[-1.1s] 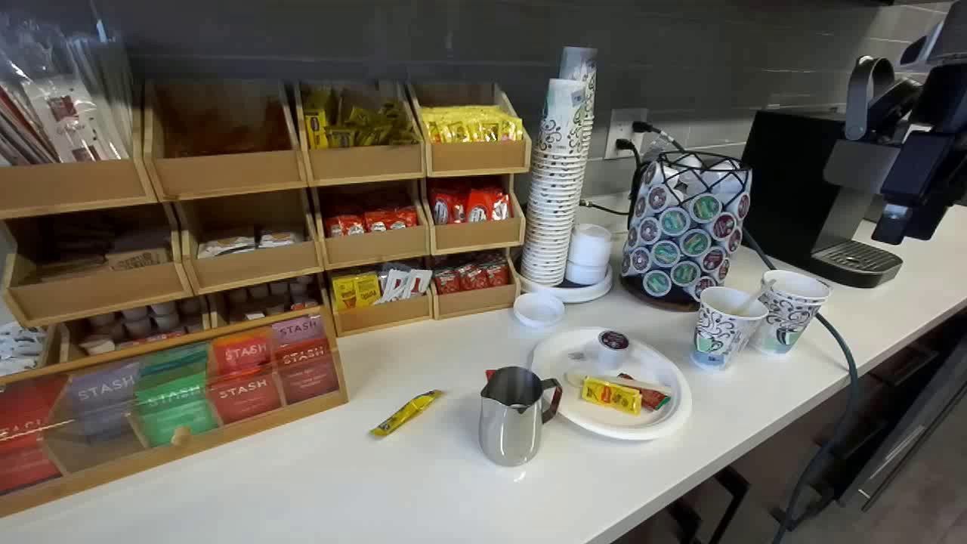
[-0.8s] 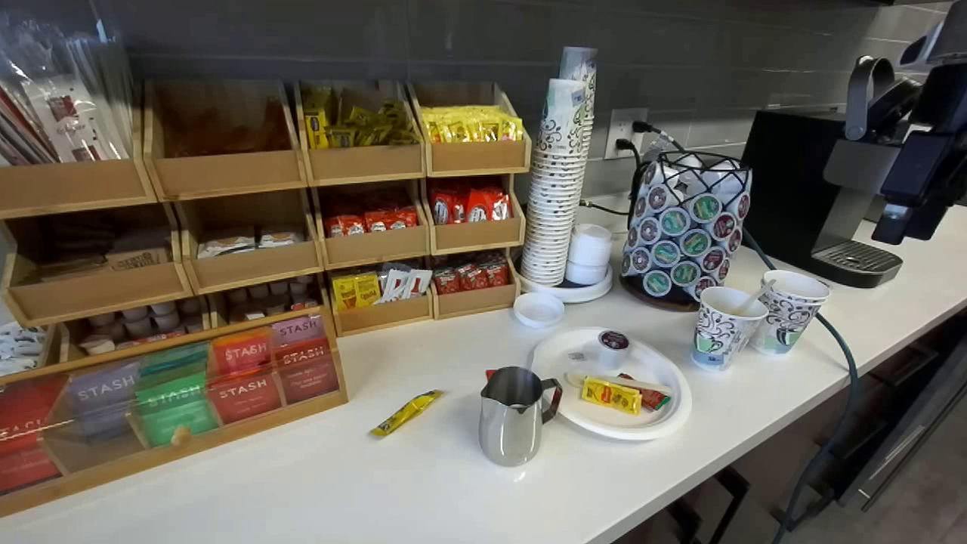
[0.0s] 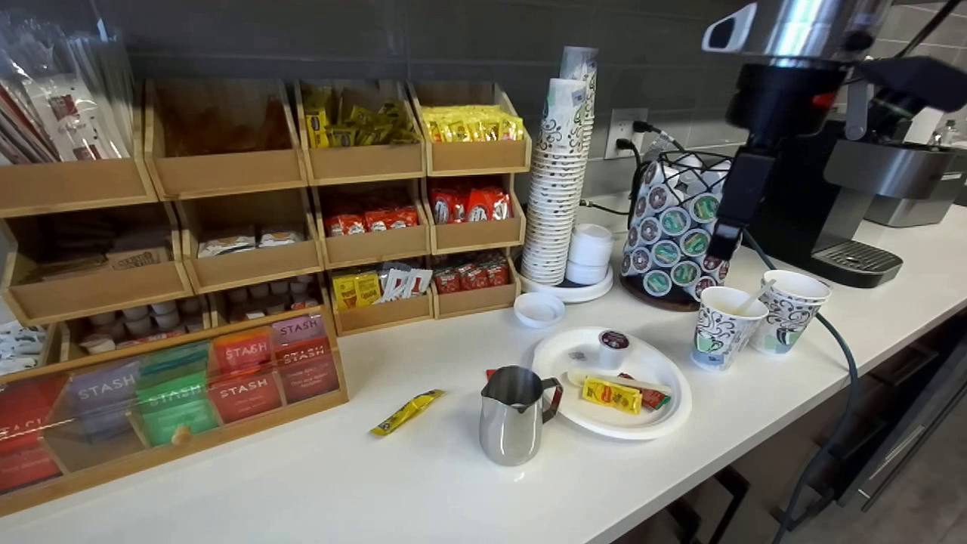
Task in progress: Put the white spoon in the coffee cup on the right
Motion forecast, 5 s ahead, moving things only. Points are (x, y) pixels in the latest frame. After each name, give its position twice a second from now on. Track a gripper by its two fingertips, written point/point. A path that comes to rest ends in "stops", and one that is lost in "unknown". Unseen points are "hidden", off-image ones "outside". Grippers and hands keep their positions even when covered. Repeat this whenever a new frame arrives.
white plastic spoon: (615, 382) (615, 382) (615, 382) (615, 382) (615, 382) (615, 382) (616, 381) (617, 379) (618, 345) (621, 312) (645, 274)
gripper: (728, 228)/(719, 256) (679, 286)/(675, 321) (653, 313)/(643, 347) (658, 345)/(646, 377) (650, 363)/(641, 389) (631, 365)/(625, 384) (621, 370)/(616, 384) (616, 377)/(614, 382) (609, 357)/(608, 362) (622, 317)/(619, 322) (660, 279)/(655, 281)

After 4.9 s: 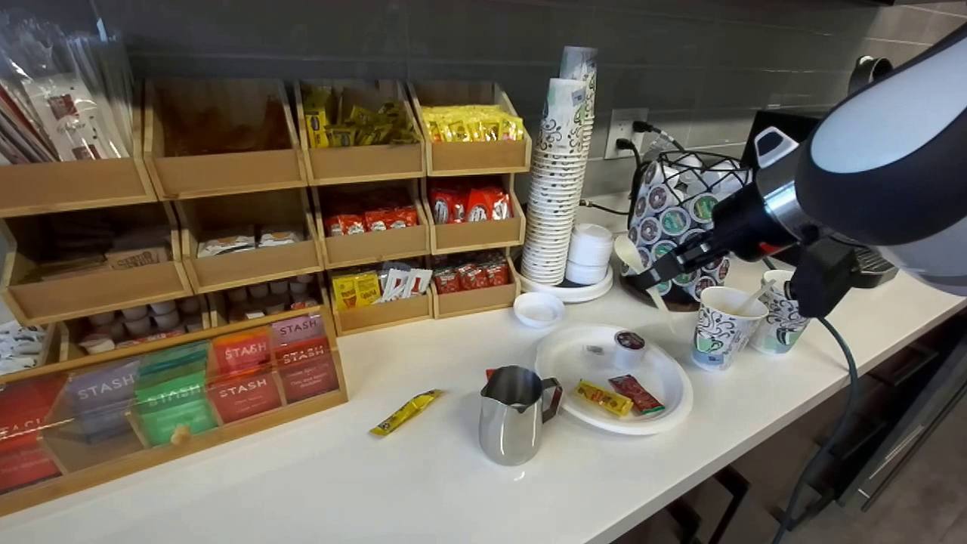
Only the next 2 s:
white plastic spoon: (642, 275) (665, 264) (701, 249) (735, 265) (721, 311)
gripper: (648, 281)/(643, 284) (669, 268)/(663, 270) (701, 250)/(694, 250) (741, 266)/(731, 265) (764, 262)/(726, 256)

